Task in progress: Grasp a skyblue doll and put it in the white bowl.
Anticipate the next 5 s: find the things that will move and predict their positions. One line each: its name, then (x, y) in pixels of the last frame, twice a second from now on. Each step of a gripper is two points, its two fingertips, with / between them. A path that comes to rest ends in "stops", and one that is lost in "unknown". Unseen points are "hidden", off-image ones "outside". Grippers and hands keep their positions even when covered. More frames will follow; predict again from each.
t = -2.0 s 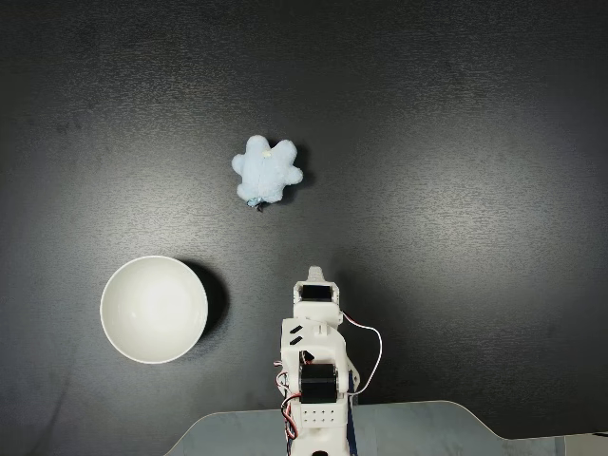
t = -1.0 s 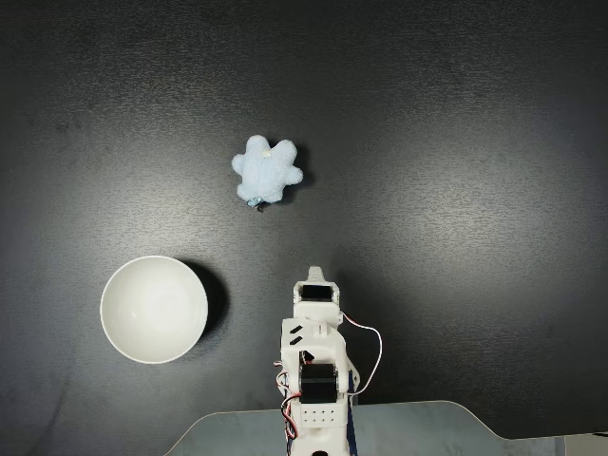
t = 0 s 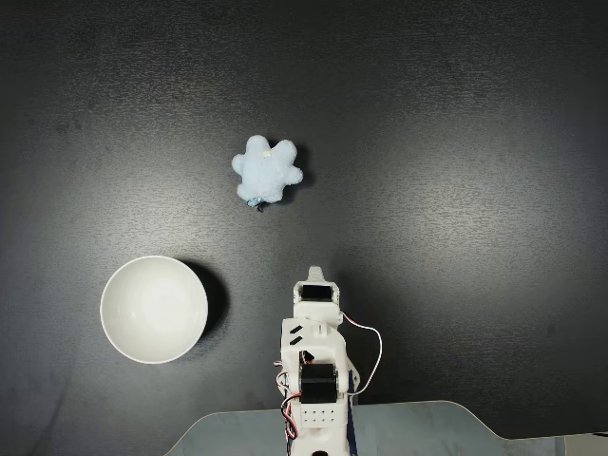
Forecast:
white robot gripper: (315, 268)/(315, 272) (315, 268)/(315, 272) (314, 219)/(314, 224) (307, 177)/(307, 182) (278, 161)/(280, 166) (248, 180)/(251, 185) (240, 197)/(244, 201) (239, 211)/(243, 215) (259, 197)/(263, 200) (252, 172)/(257, 177) (241, 163)/(262, 186)

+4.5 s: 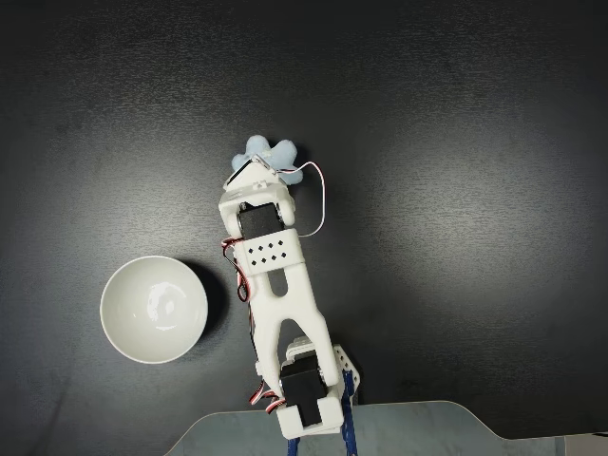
sky-blue plush doll: (267, 171) (267, 171) (267, 171) (265, 171) (263, 170) (260, 170) (259, 169) (262, 171) (267, 166) (246, 179) (193, 241)
white robot gripper: (252, 172)/(257, 177) (241, 163)/(262, 186) (230, 154)/(267, 195) (245, 131)/(279, 180) (244, 128)/(280, 176) (232, 138)/(273, 179) (226, 149)/(270, 184) (239, 166)/(271, 188) (258, 170)/(270, 180) (236, 183)/(248, 191) (183, 247)/(197, 252)

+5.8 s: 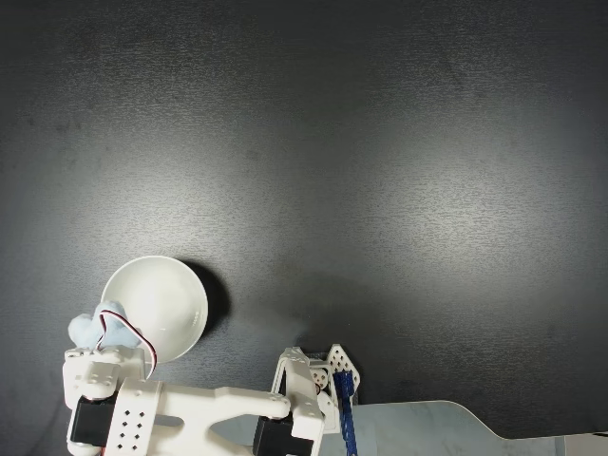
sky-blue plush doll: (106, 339) (105, 326) (105, 313) (103, 311) (127, 310) (144, 306) (160, 302) (173, 299) stops
white robot gripper: (100, 349)/(115, 349) (99, 334)/(115, 335) (99, 320)/(115, 322) (90, 318)/(115, 322) (85, 325)/(137, 325) (162, 268)/(195, 270) (239, 212)/(254, 215) (301, 179)/(302, 184) (307, 235)/(307, 239) (310, 258)/(310, 262) (311, 263)/(311, 267)

